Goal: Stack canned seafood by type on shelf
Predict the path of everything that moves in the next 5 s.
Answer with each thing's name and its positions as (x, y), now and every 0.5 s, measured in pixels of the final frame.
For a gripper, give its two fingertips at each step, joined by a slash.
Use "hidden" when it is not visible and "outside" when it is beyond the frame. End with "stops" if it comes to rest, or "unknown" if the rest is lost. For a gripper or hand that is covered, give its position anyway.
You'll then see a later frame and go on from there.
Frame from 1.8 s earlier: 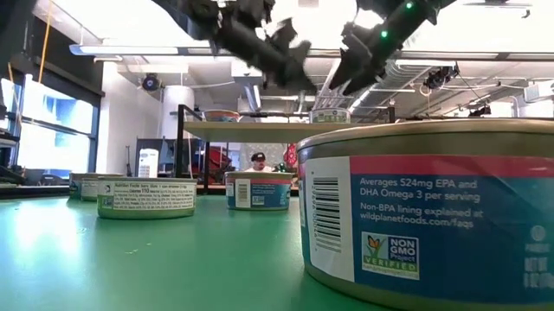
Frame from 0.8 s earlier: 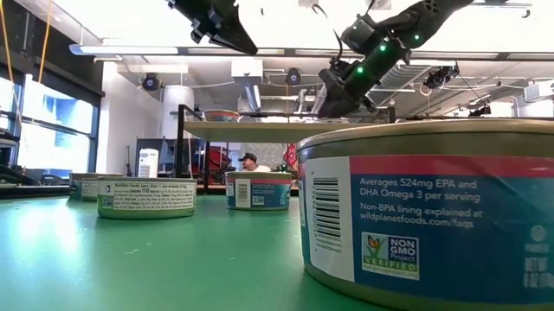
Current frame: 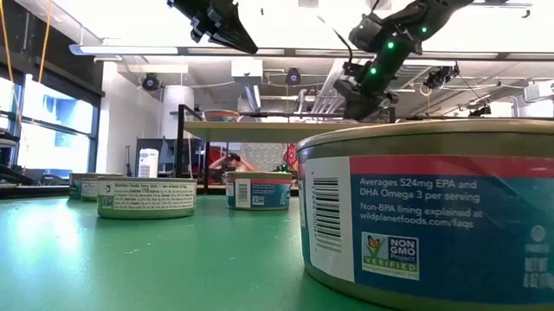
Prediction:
blue and pink salmon can: (258, 191) (258, 191) (258, 191) (258, 191) (258, 191) (258, 191) (258, 191) (272, 191) (287, 191) (275, 162) (264, 134)
robot's left gripper: (257, 51)/(257, 51) (257, 51)/(257, 51) (254, 54)/(254, 54) (253, 53)/(253, 53) (226, 67)/(226, 67) (204, 140)/(204, 140) (220, 191)/(220, 191) (255, 190)/(255, 190) (225, 194)/(225, 194) (223, 193)/(223, 193) (208, 174)/(208, 174)
robot's right gripper: (344, 122)/(353, 122) (335, 117)/(342, 118) (343, 122)/(350, 122) (329, 96)/(335, 97) (334, 85)/(331, 92) (336, 127)/(331, 133) (292, 193)/(289, 190) (250, 204)/(255, 203) (261, 210)/(268, 208) (278, 200)/(281, 193) (255, 170)/(262, 170)

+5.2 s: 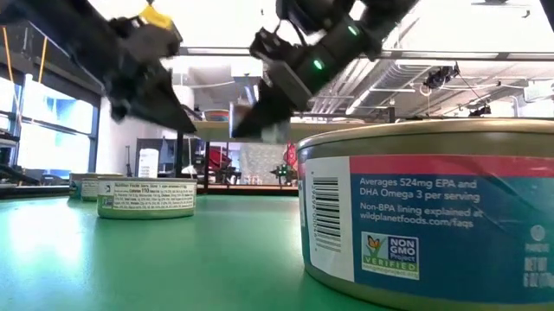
blue and pink salmon can: (260, 123) (265, 98) (270, 111) (265, 110) (266, 112) (267, 114) (267, 114) (266, 115) (267, 115) (260, 117) (257, 118)
robot's left gripper: (194, 130)/(194, 130) (220, 83)/(220, 83) (237, 74)/(237, 74) (247, 79)/(247, 79) (255, 100)/(255, 100) (254, 104)/(254, 104) (258, 74)/(258, 74) (255, 103)/(255, 103) (246, 89)/(246, 89) (229, 70)/(229, 70) (228, 76)/(228, 76)
robot's right gripper: (235, 131)/(244, 130) (247, 94)/(257, 98) (249, 105)/(258, 110) (245, 102)/(253, 107) (243, 103)/(251, 107) (241, 93)/(249, 98) (289, 92)/(298, 91) (286, 114)/(295, 113) (277, 96)/(283, 99) (264, 115)/(269, 116) (259, 113)/(265, 114)

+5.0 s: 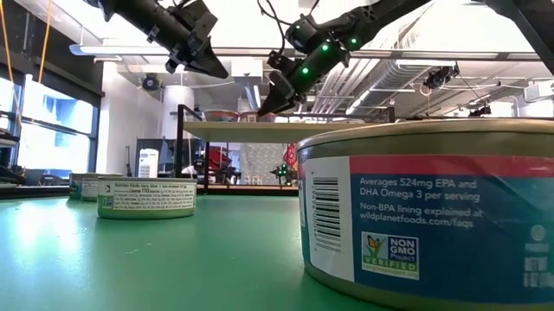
green-label tuna can: (146, 198) (146, 198) (146, 198) (146, 198) (146, 198) (146, 198) (146, 198) (162, 198) (187, 194) (216, 177) (261, 153)
robot's left gripper: (228, 76)/(228, 76) (218, 92)/(218, 92) (213, 111)/(213, 111) (210, 110)/(210, 110) (224, 76)/(224, 76) (173, 61)/(173, 61) (75, 128)/(75, 128) (112, 210)/(112, 210) (147, 203)/(147, 203) (115, 209)/(115, 209) (214, 143)/(214, 143)
robot's right gripper: (259, 113)/(265, 114) (259, 86)/(265, 89) (260, 76)/(262, 78) (288, 73)/(289, 76) (305, 124)/(301, 128) (337, 136)/(322, 141) (250, 145)/(246, 154) (188, 193)/(198, 192) (176, 204)/(192, 200) (243, 168)/(256, 171) (325, 73)/(339, 81)

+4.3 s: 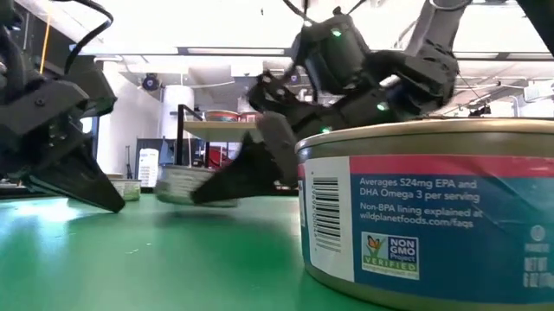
green-label tuna can: (198, 187) (243, 162) (288, 138) (332, 114) (330, 114) stops
robot's left gripper: (119, 209)/(119, 209) (156, 182)/(156, 182) (295, 76)/(295, 76) (311, 47)/(311, 47) (304, 61)/(304, 61) (314, 96)/(314, 96) (310, 105)/(310, 105) (307, 106)/(307, 106) (325, 87)/(325, 87) (323, 110)/(323, 110) (319, 113)/(319, 113)
robot's right gripper: (200, 195)/(216, 195) (306, 86)/(317, 94) (329, 93)/(343, 100) (326, 119)/(339, 124) (322, 123)/(336, 126) (319, 119)/(330, 125) (317, 116)/(329, 122) (323, 115)/(334, 121) (327, 115)/(338, 121) (325, 114)/(335, 119) (339, 96)/(347, 102)

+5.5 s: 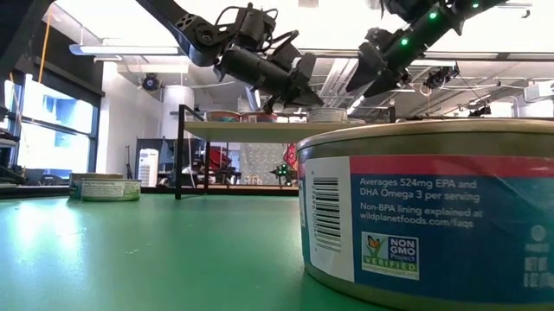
green-label tuna can: (327, 117) (327, 117) (324, 118) (320, 119) (318, 120) (318, 120) (317, 120) (315, 121) stops
robot's left gripper: (324, 101)/(324, 101) (334, 97)/(334, 97) (322, 112)/(322, 112) (313, 113)/(313, 113) (313, 83)/(313, 83) (263, 101)/(263, 101) (256, 117)/(256, 117) (257, 120)/(257, 120) (258, 121)/(258, 121) (258, 114)/(258, 114) (262, 103)/(262, 103)
robot's right gripper: (346, 90)/(363, 97) (337, 118)/(345, 117) (340, 123)/(346, 122) (340, 121)/(348, 121) (337, 105)/(344, 106) (324, 94)/(328, 97) (320, 105)/(324, 107) (318, 111)/(323, 112) (306, 121)/(313, 122) (306, 104)/(314, 106) (311, 121)/(319, 123)

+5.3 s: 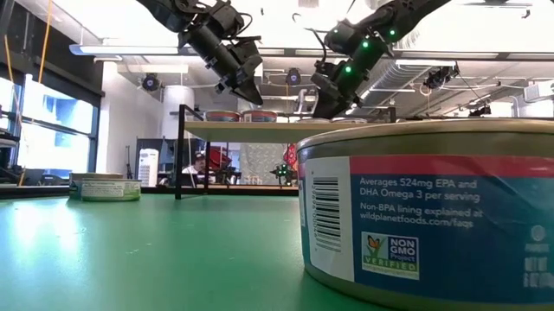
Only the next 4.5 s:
blue and pink salmon can: (435, 216) (435, 216) (435, 216) (435, 216) (435, 216) (435, 216) (435, 216) (435, 216) (394, 210) (317, 197)
robot's left gripper: (262, 103)/(262, 103) (260, 109)/(260, 109) (261, 114)/(261, 114) (238, 62)/(238, 62) (206, 63)/(206, 63) (228, 97)/(228, 97) (265, 125)/(265, 125) (269, 121)/(269, 121) (268, 115)/(268, 115) (263, 108)/(263, 108)
robot's right gripper: (316, 124)/(323, 126) (321, 115)/(328, 118) (316, 105)/(322, 107) (274, 66)/(279, 71) (326, 36)/(326, 45) (363, 43)/(350, 56) (389, 36)/(350, 72) (479, 72)/(358, 128) (300, 162)/(294, 164) (346, 109)/(339, 114)

